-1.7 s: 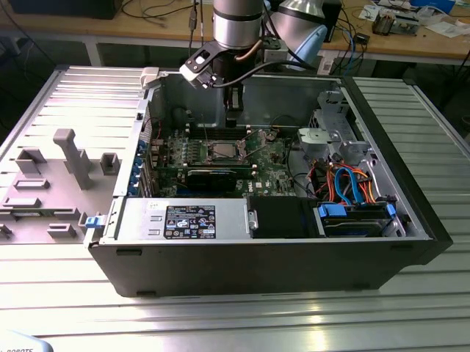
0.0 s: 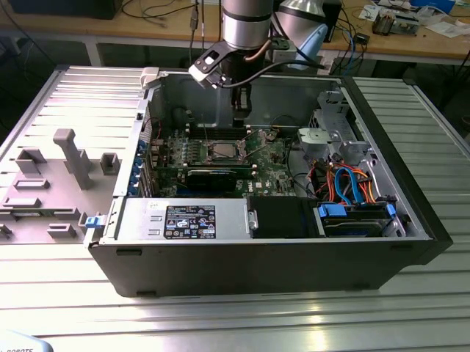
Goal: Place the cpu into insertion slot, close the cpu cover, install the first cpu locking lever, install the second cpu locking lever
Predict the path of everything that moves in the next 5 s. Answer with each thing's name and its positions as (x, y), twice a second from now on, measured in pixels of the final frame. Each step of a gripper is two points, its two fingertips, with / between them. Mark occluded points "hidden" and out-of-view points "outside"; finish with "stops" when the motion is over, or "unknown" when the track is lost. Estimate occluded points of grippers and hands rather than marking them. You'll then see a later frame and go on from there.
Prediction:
gripper: (238, 126)/(238, 126) (241, 126)/(241, 126) (244, 126)/(244, 126) (247, 126)/(247, 126) (248, 126)/(248, 126) (248, 126)/(248, 126) (248, 126)/(248, 126) (256, 128)/(256, 127) stops

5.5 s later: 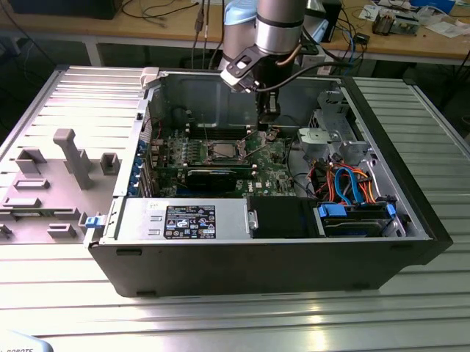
gripper: (262, 129)/(262, 129) (264, 129)/(264, 129) (267, 130)/(267, 130) (270, 131)/(270, 131) (273, 132)/(273, 132) (273, 135)/(273, 134) (273, 137)/(273, 137) (273, 138)/(273, 138) stops

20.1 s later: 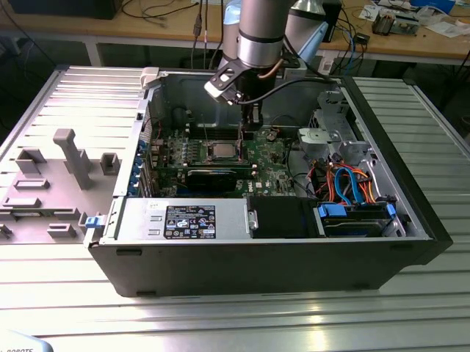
metal CPU socket cover: (241, 139) (230, 146) (224, 150) stops
gripper: (247, 138)/(247, 138) (247, 138)/(247, 138) (246, 138)/(246, 138) (246, 138)/(246, 138) (246, 138)/(245, 138) (245, 138)/(245, 138) (242, 138)/(242, 138) (235, 139)/(235, 139) (218, 143)/(218, 143) (212, 149)/(212, 148) (212, 150)/(212, 149)

